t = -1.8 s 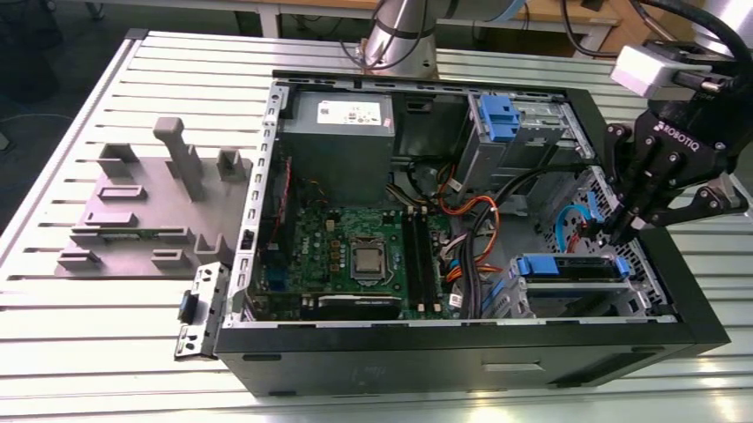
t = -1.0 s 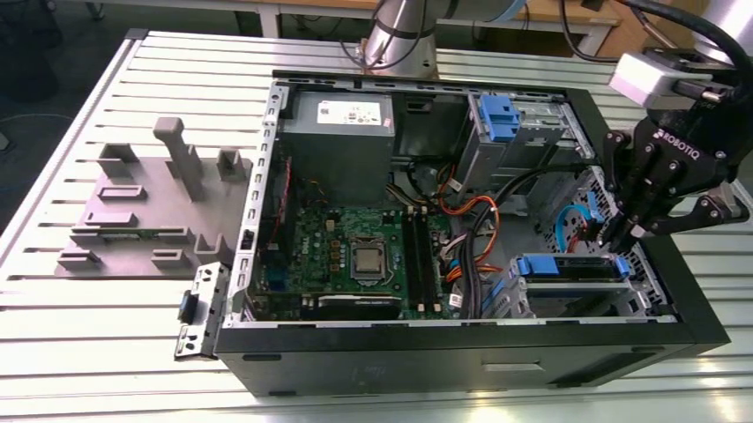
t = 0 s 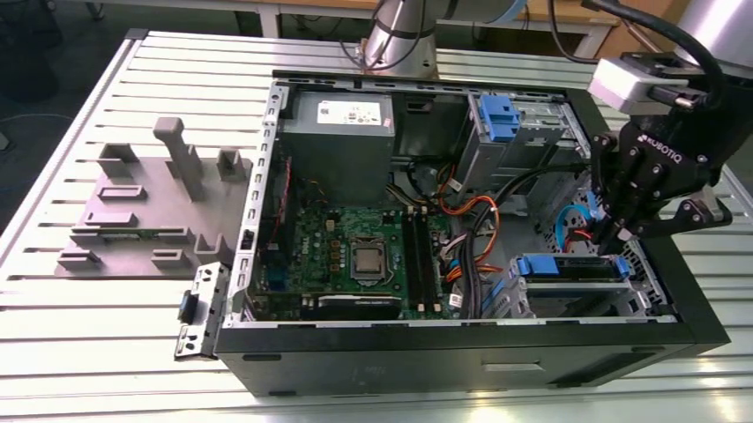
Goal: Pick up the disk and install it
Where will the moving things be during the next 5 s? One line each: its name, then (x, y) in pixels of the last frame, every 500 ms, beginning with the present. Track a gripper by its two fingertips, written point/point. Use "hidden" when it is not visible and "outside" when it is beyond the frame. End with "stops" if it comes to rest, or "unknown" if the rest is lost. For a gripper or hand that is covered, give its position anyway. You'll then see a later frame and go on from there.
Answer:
gripper: (604, 243)/(609, 248) (603, 245)/(607, 251) (599, 248)/(604, 253) (598, 249)/(602, 254) (597, 249)/(601, 254) (594, 249)/(599, 255) stops

